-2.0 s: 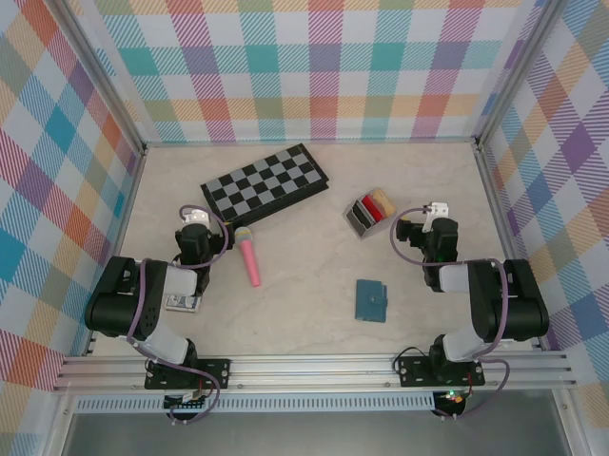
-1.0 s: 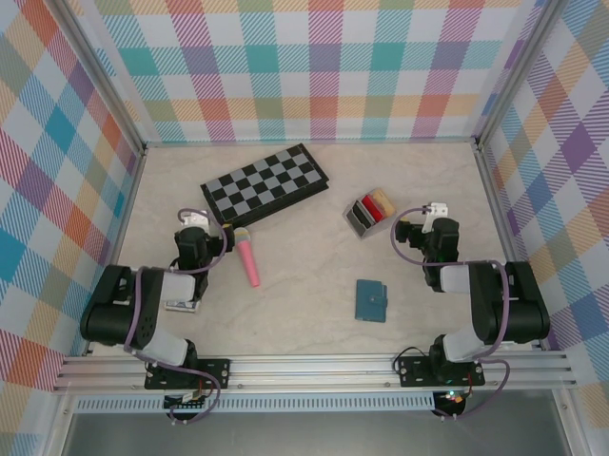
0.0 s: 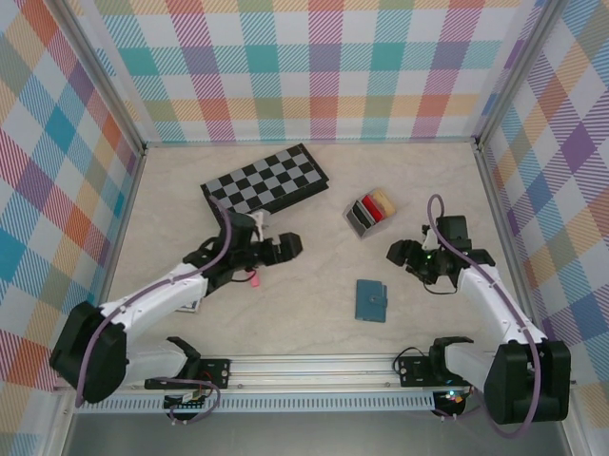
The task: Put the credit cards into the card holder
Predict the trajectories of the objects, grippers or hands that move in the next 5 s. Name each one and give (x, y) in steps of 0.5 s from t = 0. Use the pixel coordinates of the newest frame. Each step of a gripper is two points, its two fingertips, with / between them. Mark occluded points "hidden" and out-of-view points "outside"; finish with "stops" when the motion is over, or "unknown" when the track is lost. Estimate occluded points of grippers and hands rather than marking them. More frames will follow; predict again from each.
robot's left gripper: (273, 250)/(299, 243) (305, 275)/(326, 269) (332, 281)/(349, 277) (347, 287)/(362, 284) (350, 290)/(364, 287) (353, 293)/(365, 290) (357, 294)/(364, 292) (361, 291)/(363, 290) (364, 288)/(364, 288) (362, 288)/(363, 288) (356, 286)/(356, 286)
robot's right gripper: (389, 256)/(406, 267) (383, 284)/(395, 291) (376, 296)/(384, 300) (375, 299)/(382, 303) (375, 299)/(381, 303) (375, 299)/(381, 303) (376, 299)/(381, 302) (376, 298)/(382, 302) (371, 289)/(383, 294) (371, 290)/(380, 293) (387, 292)/(392, 294)

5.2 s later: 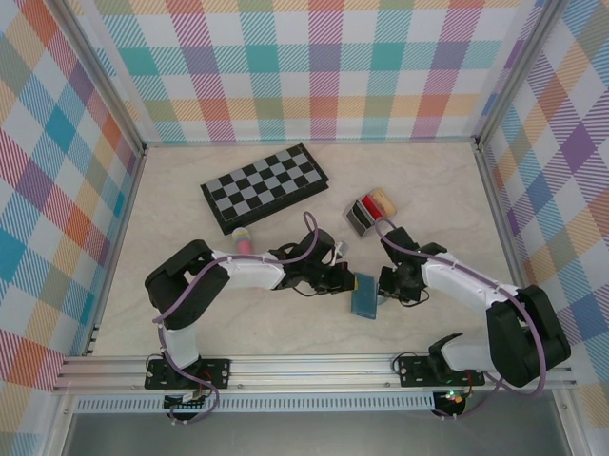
teal card holder wallet: (365, 295) (358, 295) (351, 293) (346, 291) (346, 289) (343, 290) (338, 291) stops
robot's left gripper: (355, 286)/(355, 286) (347, 287)/(351, 286) (325, 277)/(343, 275) (327, 282)/(346, 279) (333, 281)/(340, 280) (325, 280)/(325, 280) (308, 286)/(308, 286) stops
robot's right gripper: (384, 293)/(392, 295) (381, 296)/(382, 296) (362, 275)/(362, 275) (357, 274)/(357, 274) (362, 276)/(362, 276) (371, 285)/(373, 286) (371, 274)/(382, 277) (349, 278)/(359, 281) (346, 288)/(357, 291) (363, 284)/(376, 286) (373, 294)/(385, 296)

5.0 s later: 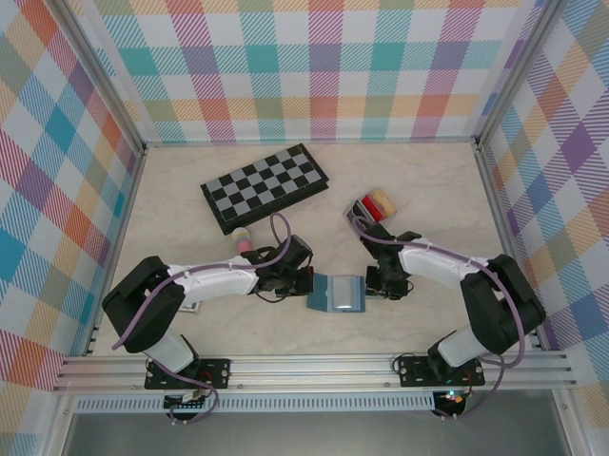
robot's left gripper: (308, 286)/(308, 286) (308, 288)/(308, 288) (308, 288)/(308, 288) (308, 288)/(308, 288) (308, 288)/(308, 288) (308, 287)/(308, 287) (297, 289)/(303, 288) (288, 283)/(296, 281) (293, 268)/(304, 265) (319, 236)/(330, 231) (312, 228)/(326, 218)
robot's right gripper: (373, 294)/(385, 296) (370, 284)/(384, 286) (346, 281)/(358, 283) (343, 288)/(355, 290) (338, 286)/(347, 288) (323, 281)/(333, 285) (314, 281)/(324, 286) (312, 278)/(326, 285) (339, 246)/(356, 251) (380, 202)/(400, 210) (374, 181)/(394, 191)

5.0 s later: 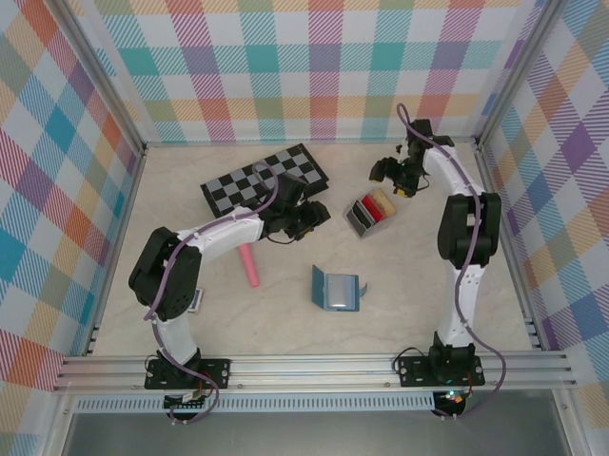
clear box of cards: (370, 212) (355, 224) (340, 237) stops
gold credit card: (379, 204) (365, 219) (352, 233) (350, 235) (350, 234) (351, 233) stops
robot's left gripper: (312, 228)/(326, 218) (309, 232)/(323, 223) (310, 233)/(323, 225) (315, 238)/(322, 233) (318, 238)/(323, 235) stops
robot's right gripper: (374, 181)/(394, 191) (361, 188)/(377, 198) (345, 217)/(360, 228) (352, 217)/(370, 224) (349, 224)/(368, 225) (350, 232)/(368, 232) (352, 231)/(370, 230) (356, 229)/(372, 227) (357, 227)/(369, 225) stops

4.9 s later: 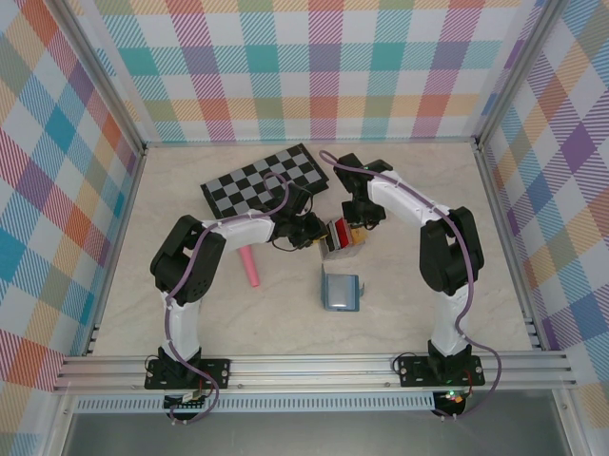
gold credit card: (355, 230) (355, 230) (356, 228) (357, 223) (357, 215) (351, 212) (346, 209) (347, 204) (348, 204) (353, 240) (355, 273)
robot's left gripper: (322, 238)/(325, 236) (322, 238)/(326, 235) (322, 238)/(326, 235) (322, 238)/(326, 236) (318, 240)/(326, 235) (324, 219)/(338, 207) (339, 209)/(343, 204) (341, 197)/(341, 197) (341, 194)/(341, 194) (316, 233)/(332, 222) (308, 280)/(332, 278)
robot's right gripper: (359, 225)/(367, 224) (361, 224)/(365, 223) (362, 222)/(366, 221) (360, 217)/(362, 217) (355, 210)/(355, 210) (360, 211)/(360, 211) (354, 206)/(354, 206) (354, 202)/(356, 205) (352, 200)/(353, 203) (363, 226)/(363, 227) (355, 275)/(356, 275)

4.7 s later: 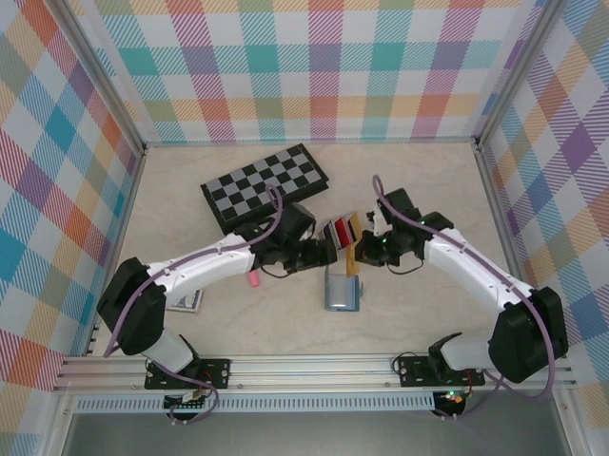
gold credit card: (353, 260) (356, 284) (357, 284) (356, 285) (356, 284) (351, 285) (345, 286) stops
robot's left gripper: (310, 263)/(332, 258) (309, 283)/(332, 282) (317, 283)/(319, 283) (313, 287)/(314, 287) (317, 287)/(318, 287) (320, 287)/(321, 287) (319, 288)/(320, 287) (300, 287)/(319, 282) (307, 286)/(315, 284) stops
robot's right gripper: (356, 258)/(357, 258) (356, 282)/(357, 282) (359, 282)/(360, 282) (357, 284)/(358, 284) (356, 284)/(357, 284) (350, 280)/(352, 280) (342, 285)/(344, 286) (340, 287)/(341, 287) (340, 286)/(341, 286) (346, 280)/(347, 280) (344, 286)/(346, 286)

